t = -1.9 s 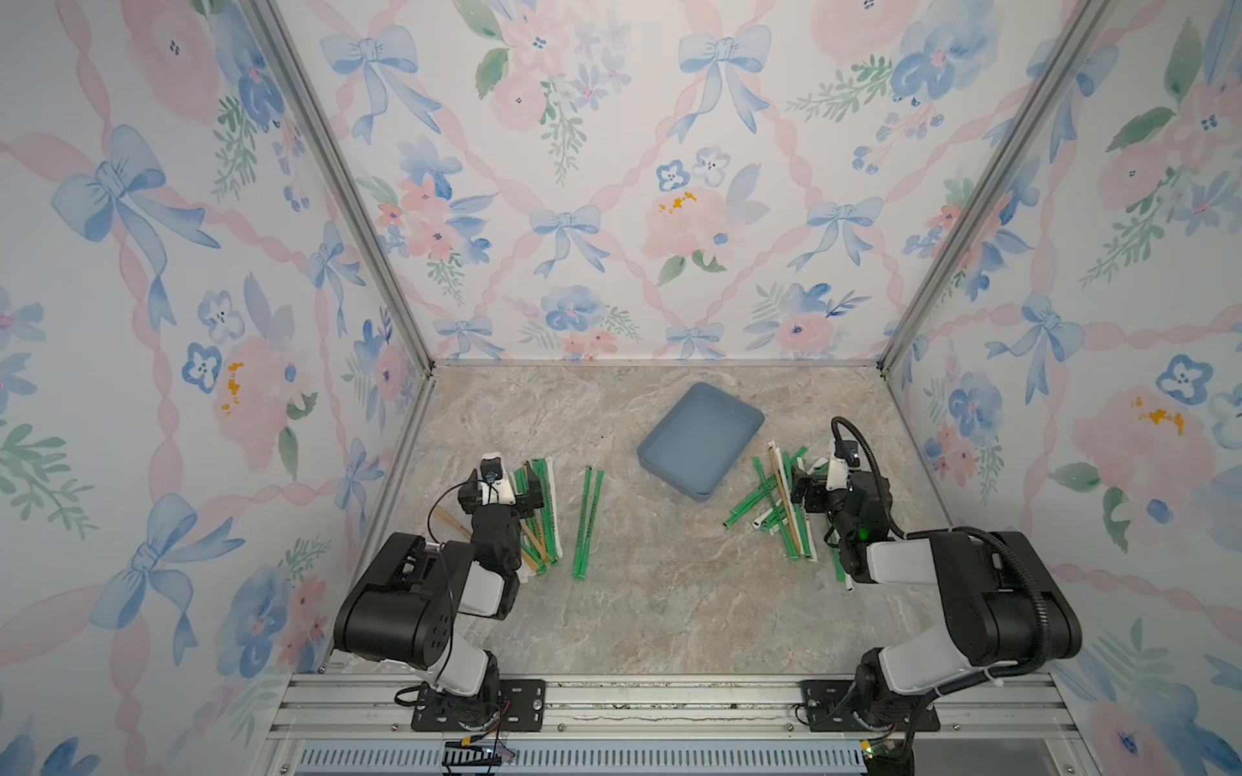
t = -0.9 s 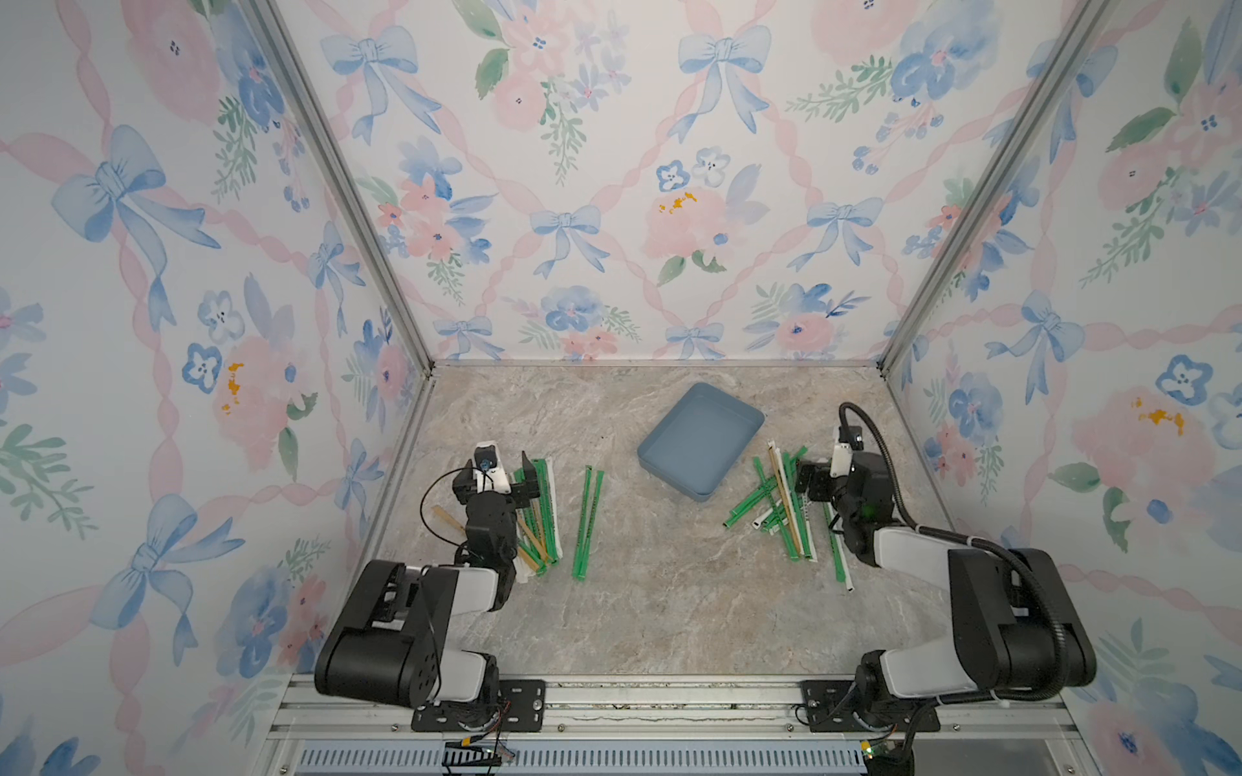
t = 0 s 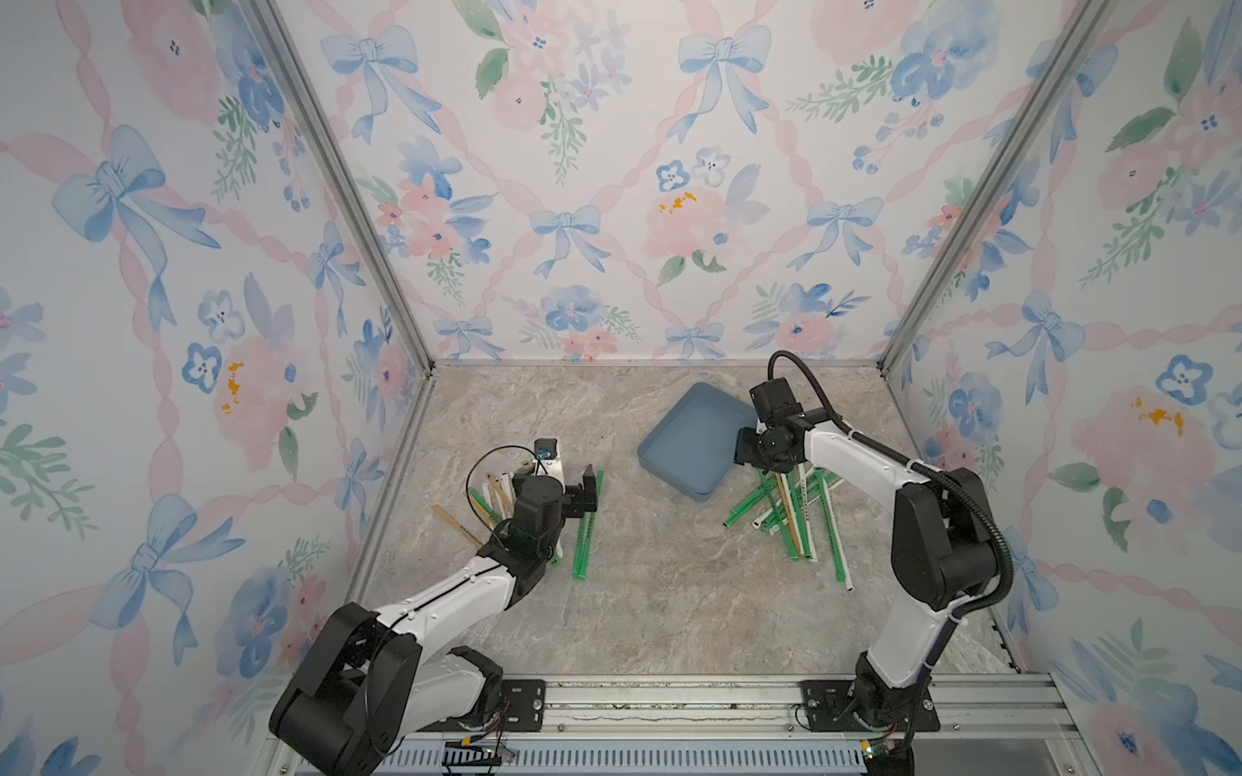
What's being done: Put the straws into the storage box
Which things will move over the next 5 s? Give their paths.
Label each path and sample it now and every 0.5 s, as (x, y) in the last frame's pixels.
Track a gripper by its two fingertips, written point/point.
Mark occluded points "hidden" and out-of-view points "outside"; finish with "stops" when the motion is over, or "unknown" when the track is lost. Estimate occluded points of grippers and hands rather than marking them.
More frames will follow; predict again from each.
blue storage box: (701, 438) (698, 441) (684, 455) (675, 487) (667, 506) stops
robot's left gripper: (542, 466)/(591, 468) (538, 475)/(587, 476) (535, 481)/(584, 481) (563, 494)/(597, 496) (583, 518)/(599, 519) (593, 524)/(604, 525) (593, 528)/(604, 530) (593, 527)/(603, 529) (586, 526)/(598, 528) (592, 526)/(593, 526) (601, 517)/(602, 517)
robot's right gripper: (736, 455)/(763, 460) (723, 459)/(742, 463) (721, 465)/(725, 466) (714, 490)/(714, 490) (703, 502)/(723, 501) (741, 485)/(766, 489) (751, 485)/(776, 490) (759, 488)/(783, 493) (759, 490)/(783, 495) (763, 488)/(787, 493) (770, 489)/(795, 495)

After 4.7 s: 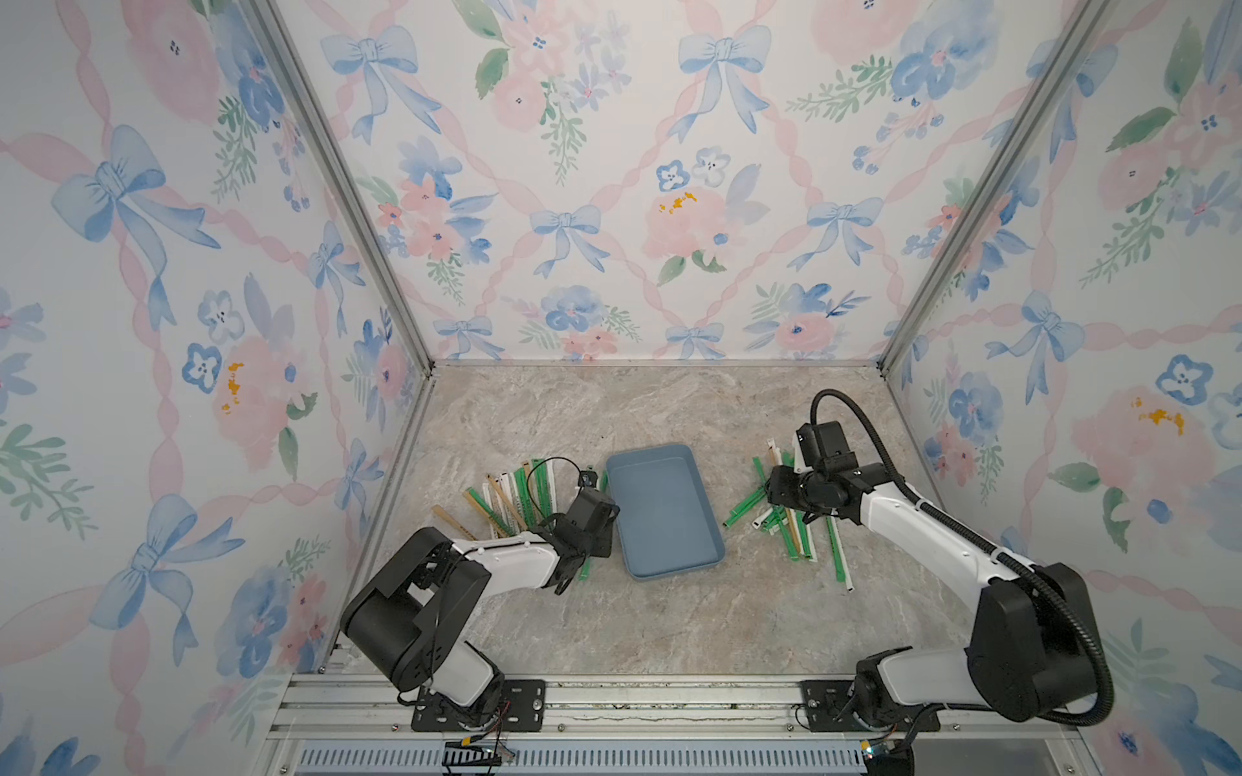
green wrapped straw: (594, 524) (611, 497) (631, 501) (646, 508) (653, 518) stops
green wrapped straw: (774, 508) (774, 508) (774, 508) (774, 508) (774, 508) (773, 508) (775, 504) (749, 482) (721, 495) (693, 508) (683, 512)
robot's left gripper: (594, 527)/(595, 527) (612, 498)/(613, 498) (641, 514)/(642, 514) (645, 511)/(646, 510) (643, 515)/(657, 513) (633, 515)/(655, 511) (625, 515)/(649, 513) (594, 508)/(631, 503) (566, 526)/(596, 521) (567, 526)/(591, 523) (575, 525)/(583, 524)
robot's right gripper: (767, 487)/(791, 493) (771, 490)/(796, 496) (769, 491)/(793, 498) (755, 494)/(778, 499) (764, 497)/(781, 499) (764, 505)/(776, 505) (770, 506)/(772, 506) (729, 481)/(730, 481) (683, 508)/(685, 508) (683, 504)/(696, 505) (720, 486)/(737, 487)

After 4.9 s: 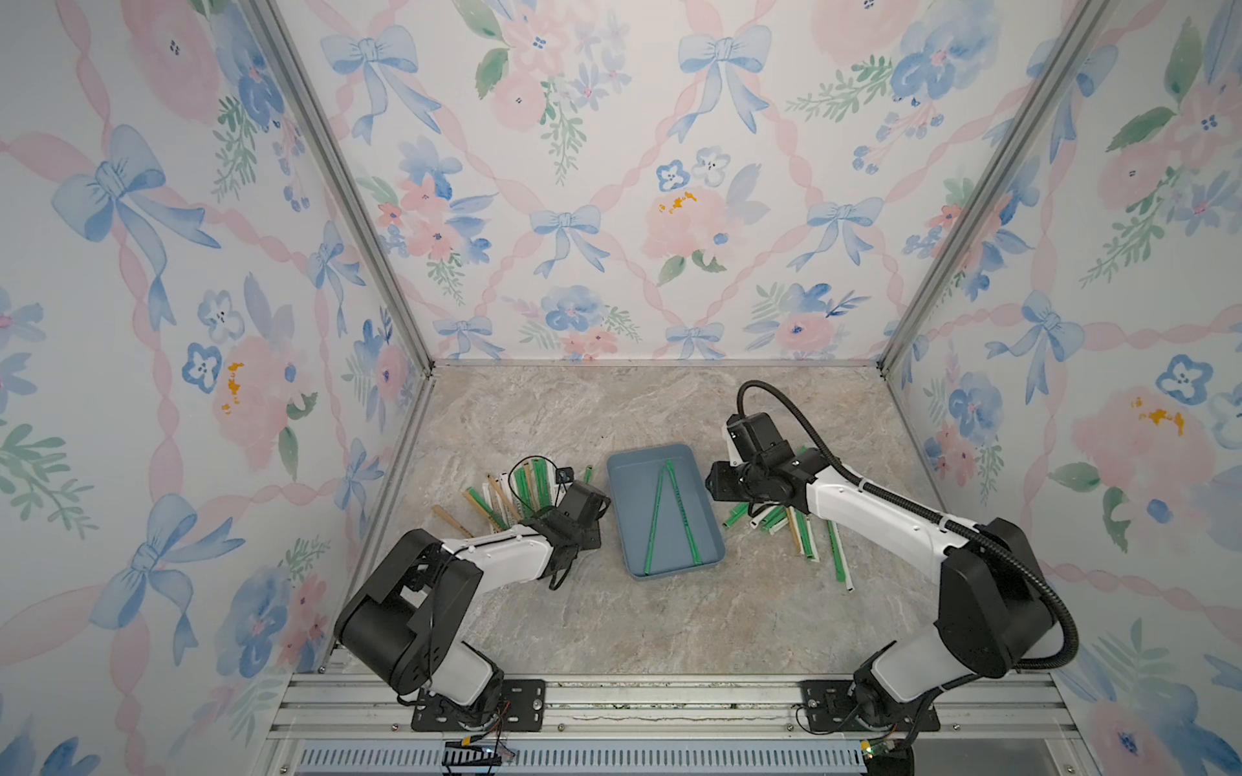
green wrapped straw: (582, 520) (599, 510) (615, 501) (632, 510) (640, 519) stops
robot's left gripper: (573, 526)/(584, 525) (582, 522)/(583, 522) (614, 506)/(615, 506) (636, 511)/(637, 511) (626, 516)/(646, 513) stops
robot's right gripper: (707, 483)/(724, 484) (772, 490)/(792, 495) (800, 499)/(821, 505) (802, 502)/(823, 508) (808, 508)/(829, 513) (803, 516)/(820, 521) (803, 518)/(814, 521) (806, 516)/(817, 519) (809, 521)/(816, 522) (812, 520)/(816, 520) (800, 515)/(812, 517)

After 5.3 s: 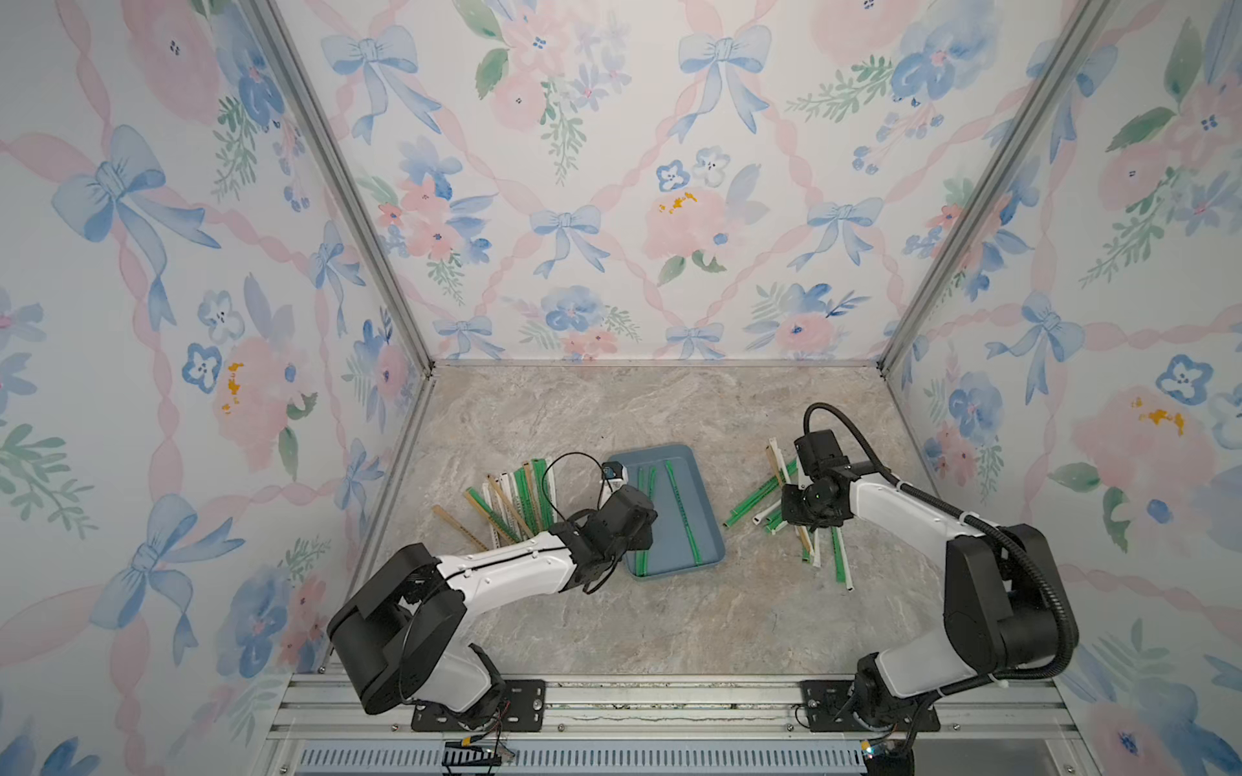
brown paper-wrapped straw: (790, 502) (791, 502) (794, 502) (724, 477) (683, 499) (685, 507) stops
white wrapped straw: (555, 508) (555, 508) (555, 508) (555, 508) (555, 508) (555, 508) (555, 508) (555, 508) (555, 508) (557, 507) (592, 495)
robot's left gripper: (622, 518)/(648, 516) (620, 519)/(646, 517) (619, 517)/(645, 516) (597, 517)/(624, 515) (563, 518)/(590, 511) (562, 515)/(587, 509) (555, 517)/(578, 511) (555, 519)/(573, 514) (552, 519)/(570, 515) (557, 521)/(564, 520) (583, 518)/(585, 517)
robot's right gripper: (789, 514)/(800, 515) (791, 520)/(798, 521) (790, 522)/(792, 522) (734, 496)/(735, 496) (683, 524)/(687, 524) (687, 532)/(689, 532) (688, 537)/(696, 536) (687, 522)/(704, 520) (717, 509)/(735, 509) (750, 502)/(769, 504) (792, 504)/(811, 509)

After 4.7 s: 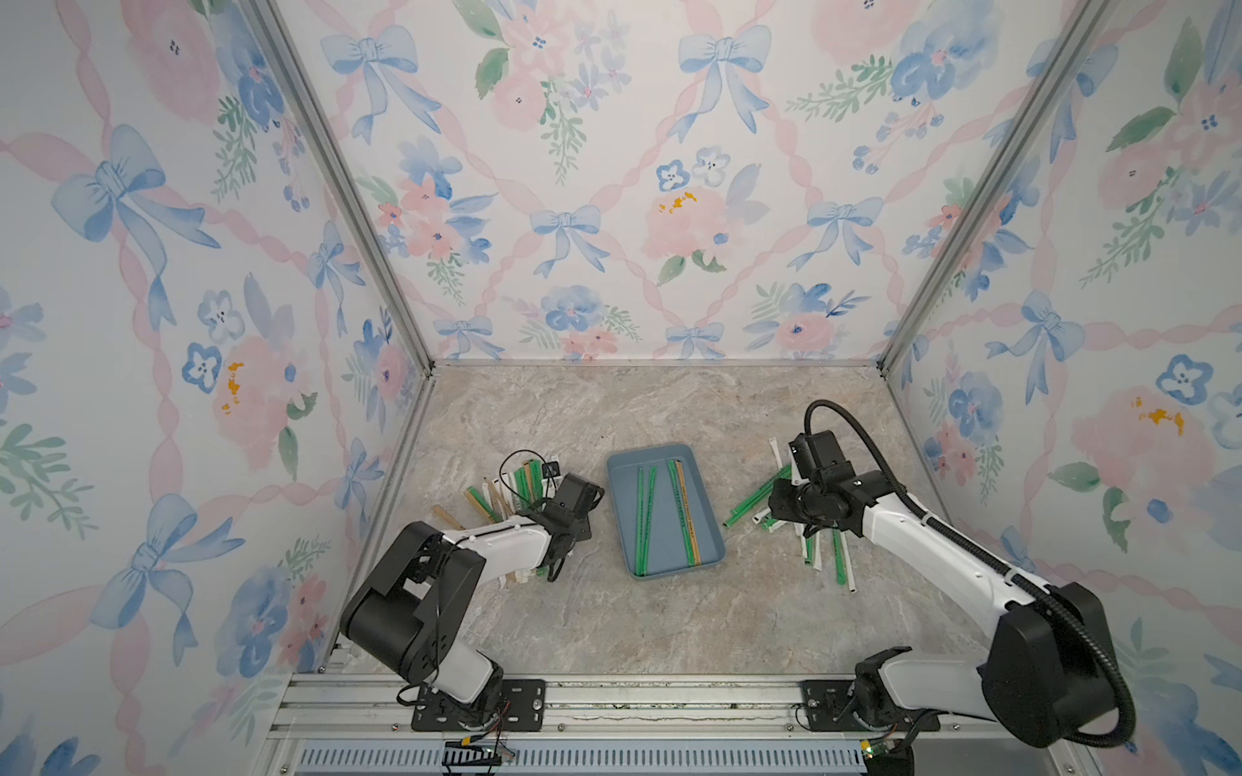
white wrapped straw: (559, 506) (613, 487) (642, 508) (642, 520) stops
white wrapped straw: (800, 506) (800, 506) (800, 506) (800, 505) (802, 500) (804, 495) (807, 477) (712, 489) (687, 505) stops
robot's left gripper: (563, 520)/(564, 520) (611, 503)/(612, 503) (642, 524)/(643, 524) (634, 523)/(656, 520) (628, 518)/(651, 515) (628, 518)/(650, 515) (623, 514)/(646, 512) (583, 515)/(606, 510) (549, 516)/(573, 508) (541, 516)/(558, 509) (526, 521)/(543, 514)
robot's right gripper: (770, 502)/(790, 505) (798, 506)/(818, 511) (794, 514)/(812, 517) (792, 516)/(808, 518) (794, 520)/(805, 522) (798, 522)/(802, 523) (807, 500)/(807, 500) (711, 505)/(712, 505) (687, 520)/(695, 520) (689, 513)/(700, 513) (691, 512)/(701, 511)

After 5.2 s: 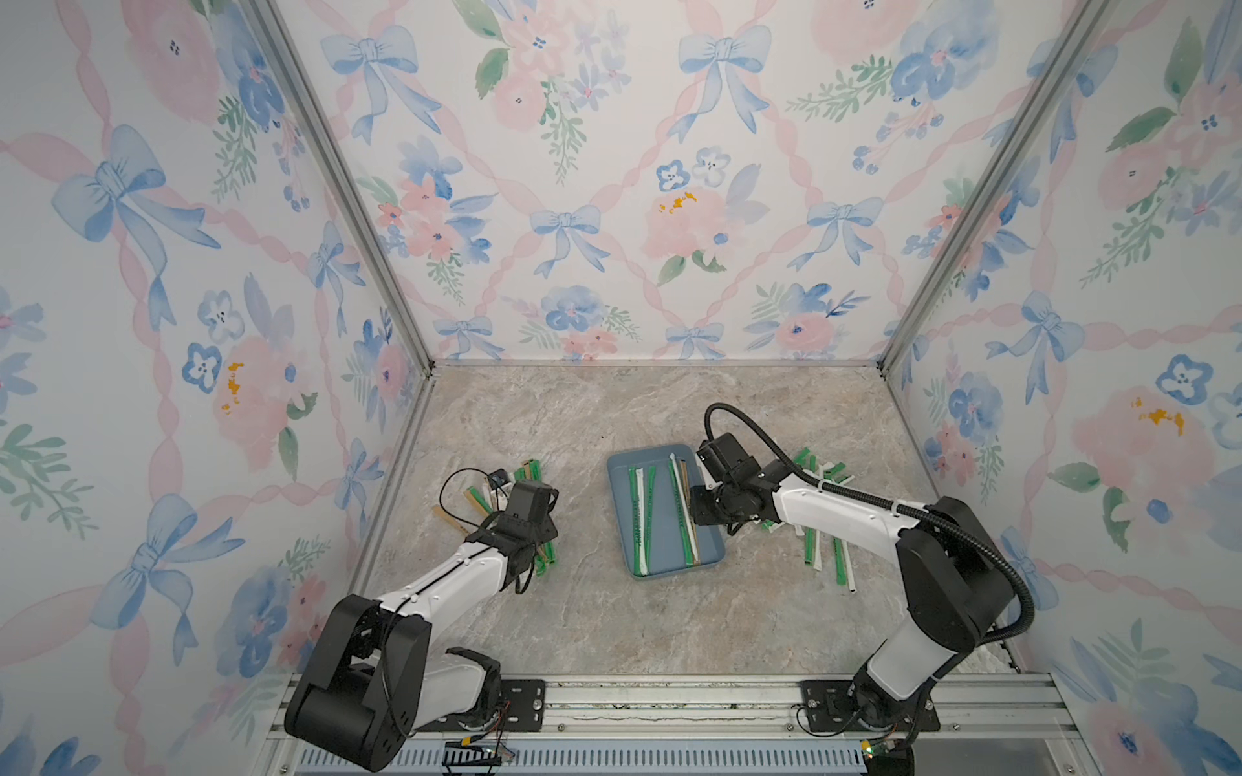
brown paper-wrapped straw: (528, 524) (528, 524) (533, 522) (537, 517) (607, 483) (640, 506) (633, 520) stops
robot's left gripper: (522, 525)/(536, 518) (524, 530)/(534, 525) (527, 535)/(532, 533) (531, 530)/(532, 530) (606, 504)/(607, 504) (637, 524)/(638, 523) (624, 524)/(646, 520) (615, 517)/(645, 514) (614, 517)/(647, 515) stops
robot's right gripper: (691, 512)/(701, 511) (692, 514)/(702, 513) (692, 514)/(702, 513) (692, 514)/(703, 513) (708, 501)/(719, 501) (712, 511)/(724, 511) (694, 528)/(703, 528) (748, 499)/(763, 502) (819, 521)/(833, 526) (817, 532)/(829, 536) (823, 534)/(826, 535)

